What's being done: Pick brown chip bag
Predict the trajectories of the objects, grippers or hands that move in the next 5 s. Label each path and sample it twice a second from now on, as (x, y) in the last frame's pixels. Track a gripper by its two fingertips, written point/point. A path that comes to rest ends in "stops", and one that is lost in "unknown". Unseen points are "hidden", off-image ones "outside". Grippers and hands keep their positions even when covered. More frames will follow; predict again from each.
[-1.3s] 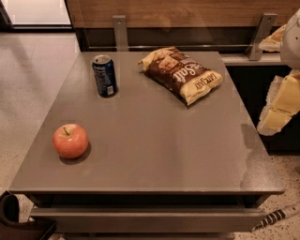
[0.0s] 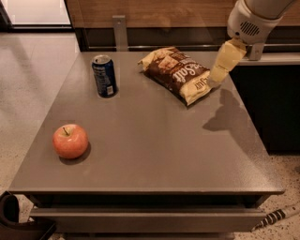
brown chip bag: (180, 75) (180, 75) (180, 75) (180, 75) (179, 75) (177, 74) (175, 72) (175, 71) stops
robot gripper: (211, 85)/(223, 52) (194, 78)/(205, 51) (183, 77)/(193, 52) (175, 79)/(184, 54) (169, 81)/(177, 57) (164, 84)/(172, 61) (162, 84)/(169, 65) (163, 82)/(168, 68) stops

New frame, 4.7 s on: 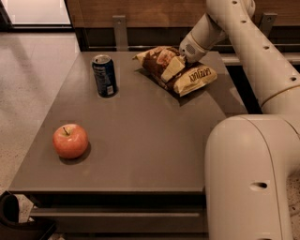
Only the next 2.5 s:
brown chip bag: (174, 70) (174, 69) (174, 69) (175, 64) (176, 49) (178, 38)
robot gripper: (164, 80)/(168, 69) (164, 80)/(168, 69) (164, 80)/(168, 69) (165, 75)/(169, 64) (167, 59)/(172, 49) (169, 49)/(173, 38)

